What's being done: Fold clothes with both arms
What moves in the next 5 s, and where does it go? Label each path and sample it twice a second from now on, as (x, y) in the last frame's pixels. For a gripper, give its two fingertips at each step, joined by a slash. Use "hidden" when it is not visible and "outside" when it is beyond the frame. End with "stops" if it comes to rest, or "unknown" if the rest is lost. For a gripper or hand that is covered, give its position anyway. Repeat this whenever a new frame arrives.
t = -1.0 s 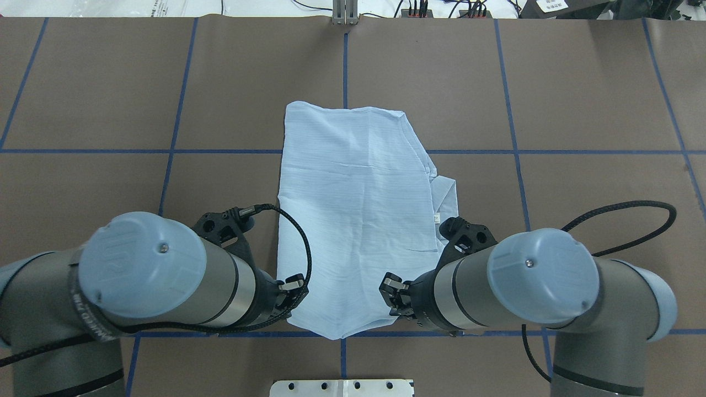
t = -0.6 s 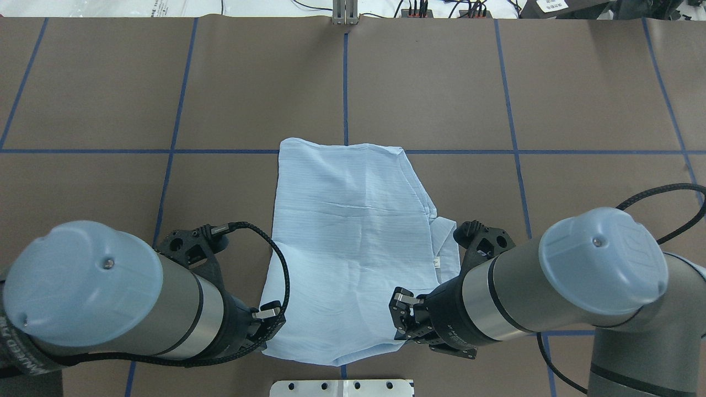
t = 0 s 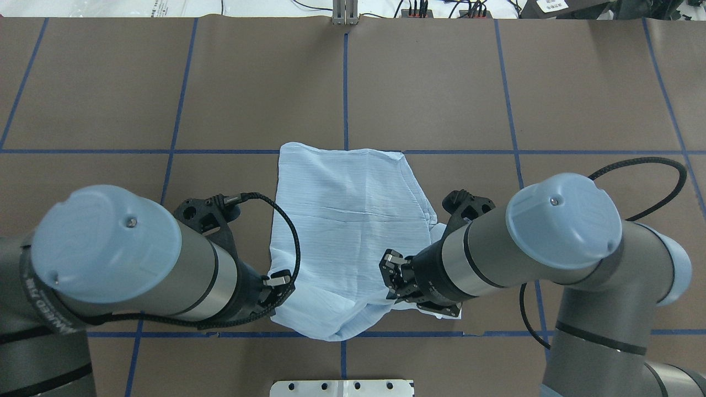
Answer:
light blue garment: (352, 240) (357, 227) (356, 220) (355, 217) stops
robot's left gripper: (270, 310)/(270, 310) (278, 225)/(278, 225) (282, 188)/(283, 188) (285, 169)/(285, 169) (287, 155)/(287, 155) (290, 153)/(291, 152) (271, 152)/(298, 133) (233, 134)/(272, 115) (125, 93)/(170, 89) outside outside
robot's right gripper: (390, 297)/(391, 298) (397, 213)/(398, 213) (386, 172)/(386, 173) (381, 157)/(381, 158) (383, 156)/(384, 156) (382, 154)/(386, 156) (379, 133)/(406, 151) (407, 105)/(445, 122) (502, 83)/(544, 85) (614, 80)/(655, 74) outside

